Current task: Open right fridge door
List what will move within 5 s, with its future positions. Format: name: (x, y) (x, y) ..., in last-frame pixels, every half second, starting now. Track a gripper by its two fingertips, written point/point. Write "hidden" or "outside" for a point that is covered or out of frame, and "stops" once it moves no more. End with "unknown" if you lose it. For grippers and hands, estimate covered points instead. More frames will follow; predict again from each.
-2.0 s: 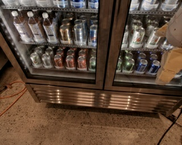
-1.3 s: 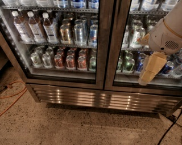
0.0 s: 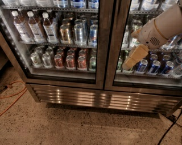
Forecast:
robot gripper: (125, 68)/(132, 35) (123, 62)/(133, 32) (123, 56)/(133, 27) (124, 51)/(134, 21) (125, 46)/(135, 15) (122, 45)/(129, 16) (120, 44)/(127, 15) (120, 42)/(126, 14) (119, 40)/(125, 14) (119, 40)/(124, 15) (118, 41)/(124, 15)

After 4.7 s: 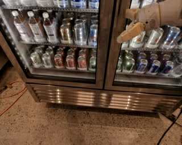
robot gripper: (119, 40)/(124, 15) (118, 41)/(124, 15) (117, 41)/(123, 15) (118, 35)/(124, 7) (118, 33)/(125, 4) (117, 35)/(122, 4) (117, 36)/(121, 5) (115, 35)/(120, 6) (114, 35)/(120, 7) (113, 32)/(119, 8) (112, 24)/(119, 8)

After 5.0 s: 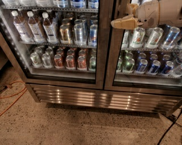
robot gripper: (112, 24)/(119, 8) (113, 22)/(118, 8) (113, 21)/(118, 9) (114, 20)/(118, 9) (114, 20)/(118, 9) (114, 31)/(119, 8) (116, 38)/(120, 8) (113, 32)/(119, 8) (112, 24)/(119, 8) (113, 22)/(118, 8) (113, 21)/(118, 9)

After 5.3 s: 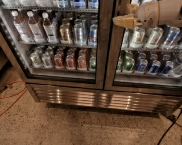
robot gripper: (114, 20)/(118, 9) (114, 26)/(119, 8) (114, 31)/(119, 8) (114, 36)/(120, 8) (113, 33)/(119, 8) (112, 25)/(119, 8) (113, 22)/(118, 8) (114, 20)/(118, 9) (114, 20)/(118, 9) (113, 20)/(118, 9) (111, 27)/(118, 8)

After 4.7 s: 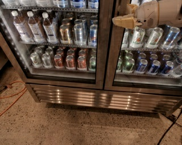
robot gripper: (113, 20)/(118, 9) (113, 33)/(119, 8) (116, 38)/(119, 8) (115, 37)/(119, 8) (113, 32)/(118, 8) (111, 28)/(118, 8) (111, 22)/(117, 8) (114, 18)/(117, 9) (116, 15)/(117, 9) (116, 14)/(117, 9) (116, 18)/(116, 9)

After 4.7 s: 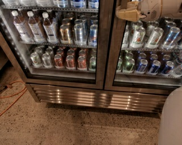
robot gripper: (117, 14)/(117, 9) (115, 20)/(116, 9) (118, 26)/(116, 9) (119, 27)/(116, 9) (116, 21)/(116, 9) (116, 14)/(116, 10) (117, 13)/(117, 9) (117, 13)/(117, 9) (117, 13)/(117, 9) (116, 16)/(117, 9) (118, 24)/(117, 9)

